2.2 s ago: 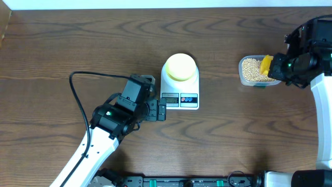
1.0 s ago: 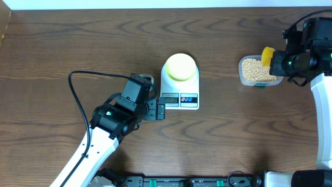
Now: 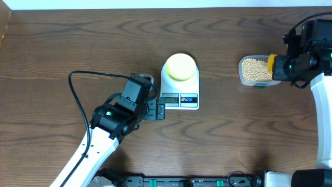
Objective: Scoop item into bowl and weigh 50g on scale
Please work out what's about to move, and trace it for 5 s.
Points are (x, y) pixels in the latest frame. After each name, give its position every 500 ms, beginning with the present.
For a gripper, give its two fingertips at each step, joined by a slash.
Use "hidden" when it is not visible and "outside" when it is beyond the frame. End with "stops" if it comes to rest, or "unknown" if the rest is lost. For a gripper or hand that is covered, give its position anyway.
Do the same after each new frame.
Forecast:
yellow measuring scoop: (273, 64) hidden (274, 63) (268, 70) (263, 70) (260, 71) (259, 71) (258, 71) (258, 71) (259, 71) (261, 71)
robot's right gripper: (278, 71)/(278, 71) (281, 76)/(281, 76) (277, 70)/(277, 70) (270, 77)/(270, 77) (264, 76)/(264, 76) (258, 77)/(258, 77) (258, 77)/(258, 77) (260, 78)/(260, 78) (261, 77)/(261, 77) (263, 80)/(263, 80) (268, 79)/(268, 79)

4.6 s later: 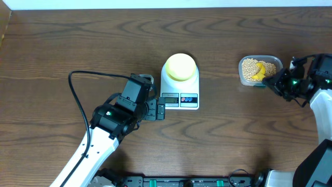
yellow measuring scoop: (259, 72) (262, 71) (268, 71) (271, 67) (260, 62) (243, 56) (217, 48) (206, 48) (195, 49) (191, 53) (189, 55)
robot's right gripper: (264, 80)/(264, 80) (270, 79)/(270, 79) (279, 79)/(279, 79) (283, 78)/(283, 78) (282, 76)/(282, 76) (255, 67)/(255, 67) (233, 59)/(233, 59) (219, 57)/(219, 57) (206, 59)/(206, 59) (203, 64)/(203, 64) (199, 66)/(199, 66)

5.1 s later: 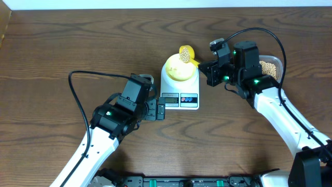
yellow measuring scoop: (188, 56) (188, 56) (187, 56) (186, 57) (184, 52) (186, 50) (228, 35) (270, 66) (269, 70) (262, 70) (257, 71)
robot's right gripper: (200, 66)/(200, 66) (200, 67)/(200, 67) (200, 67)/(200, 67) (200, 67)/(200, 67) (200, 64)/(200, 64) (199, 62)/(199, 62) (240, 50)/(240, 50) (271, 78)/(271, 78) (269, 80)/(269, 80) (258, 78)/(258, 78) (254, 79)/(254, 79)

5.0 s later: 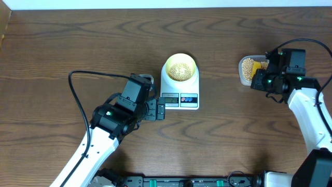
yellow measuring scoop: (257, 71) (256, 71) (257, 71) (259, 71) (262, 71) (267, 71) (270, 68) (267, 63) (253, 57) (224, 44) (207, 44)
robot's right gripper: (254, 79)/(254, 79) (258, 79)/(258, 79) (263, 79)/(263, 79) (267, 79)/(267, 79) (271, 80)/(271, 80) (277, 79)/(277, 79) (282, 77)/(282, 77) (279, 75)/(279, 75) (267, 70)/(267, 70) (238, 55)/(238, 55) (221, 52)/(221, 52)

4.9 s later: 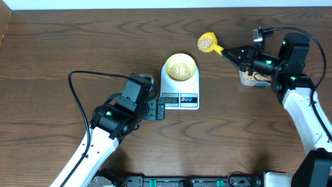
yellow measuring scoop: (210, 44) (196, 47) (189, 54) (188, 57) (186, 58) (186, 58) (186, 58) (189, 56) (188, 59) (190, 55) (185, 57)
robot's right gripper: (223, 52)/(223, 53) (209, 54)/(209, 54) (202, 61)/(202, 61) (202, 65)/(202, 65) (201, 66)/(201, 66) (202, 66)/(202, 66) (199, 67)/(199, 67) (202, 66)/(202, 66) (200, 69)/(200, 69) (201, 66)/(201, 66) (197, 68)/(197, 68)

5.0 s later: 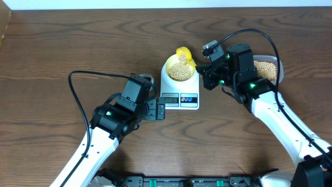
yellow measuring scoop: (185, 57) (185, 57) (186, 58) (186, 57) (185, 58) (185, 59) (186, 59) (187, 52) (188, 41) (224, 45) (269, 54)
robot's right gripper: (197, 68)/(197, 68) (198, 67)/(198, 67) (198, 69)/(198, 69) (198, 68)/(198, 68) (197, 69)/(197, 69) (198, 69)/(198, 69) (198, 70)/(198, 70) (199, 69)/(199, 69) (198, 54)/(198, 54) (226, 46)/(226, 46) (272, 70)/(272, 70)

